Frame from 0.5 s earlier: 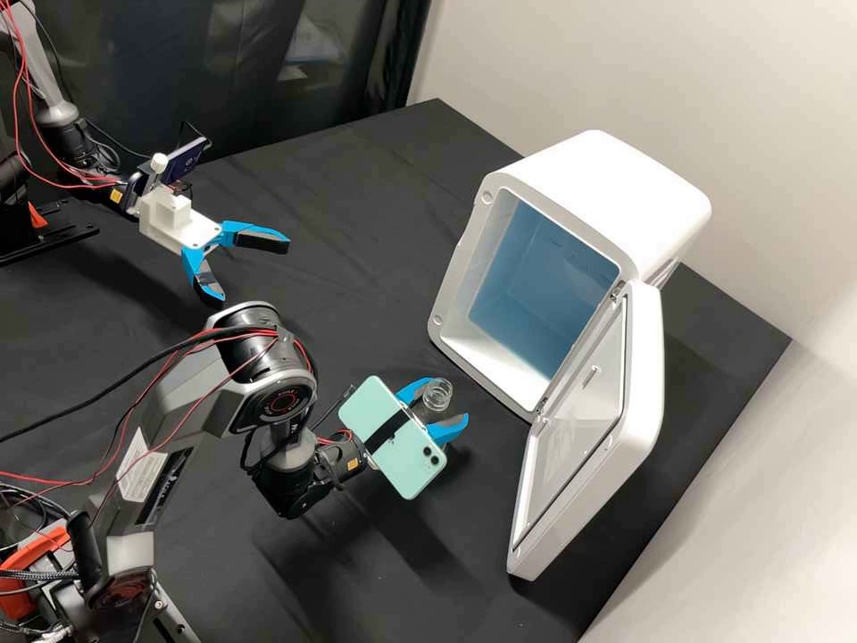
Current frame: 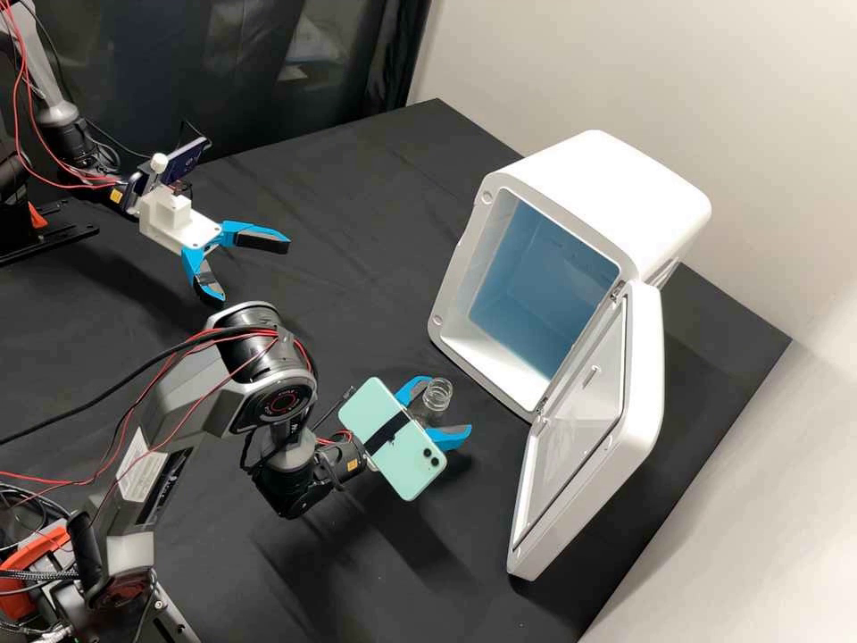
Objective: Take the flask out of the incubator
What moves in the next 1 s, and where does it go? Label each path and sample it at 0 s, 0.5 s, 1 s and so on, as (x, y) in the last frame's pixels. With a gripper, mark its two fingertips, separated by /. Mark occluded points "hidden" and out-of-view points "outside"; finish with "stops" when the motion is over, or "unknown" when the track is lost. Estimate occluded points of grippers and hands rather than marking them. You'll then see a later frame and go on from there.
left gripper: (288, 245)/(221, 300) (283, 251)/(213, 307) (278, 258)/(209, 316)
right gripper: (430, 379)/(470, 429) (403, 373)/(458, 439) (373, 359)/(442, 438)

